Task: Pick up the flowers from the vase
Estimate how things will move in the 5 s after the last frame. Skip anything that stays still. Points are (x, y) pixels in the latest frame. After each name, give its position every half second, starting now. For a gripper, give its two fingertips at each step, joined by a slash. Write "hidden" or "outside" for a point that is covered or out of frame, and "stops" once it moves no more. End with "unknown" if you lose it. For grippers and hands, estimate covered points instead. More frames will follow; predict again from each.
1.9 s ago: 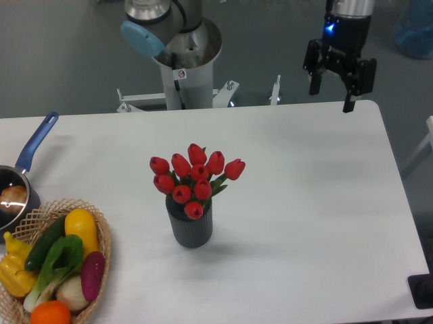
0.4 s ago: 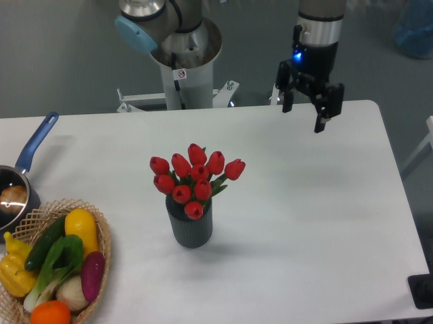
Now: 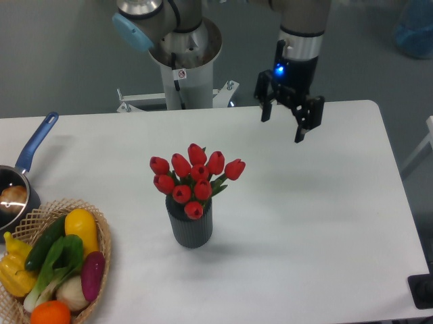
gripper: (297, 140)/(266, 121) (277, 150)/(243, 132) (267, 159)/(233, 140) (252, 180)/(220, 157) (241, 193)/(209, 168) (235, 194)/(206, 167) (229, 194)/(200, 166) (218, 196)/(189, 167) (211, 198)/(183, 168) (205, 202)/(179, 172) (203, 205)/(176, 174)

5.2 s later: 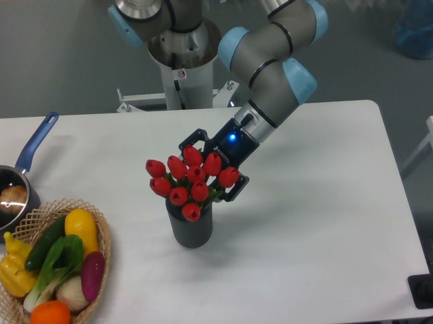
red tulip bouquet: (190, 186) (187, 186) (186, 187) (184, 187) (183, 187) (184, 185) (188, 176) (192, 168) (192, 162) (194, 153) (202, 142)
gripper: (203, 205)/(176, 174) (200, 204)/(177, 177) (196, 202)/(180, 183) (194, 200)/(183, 186) (193, 199)/(183, 188) (192, 198)/(182, 187) (202, 190)/(192, 179) (204, 183)/(193, 173) (203, 177)/(191, 167) (202, 171)/(190, 160) (209, 161)/(195, 151)

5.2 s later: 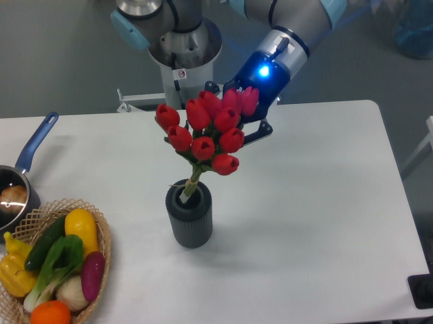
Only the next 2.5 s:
red tulip bouquet: (206, 137) (220, 125) (234, 116) (247, 114) (256, 114) (256, 115)
gripper: (213, 156)/(199, 145) (224, 147)/(209, 136) (235, 140)/(220, 129) (250, 138)/(234, 128) (262, 140)/(246, 130) (261, 140)/(245, 131)

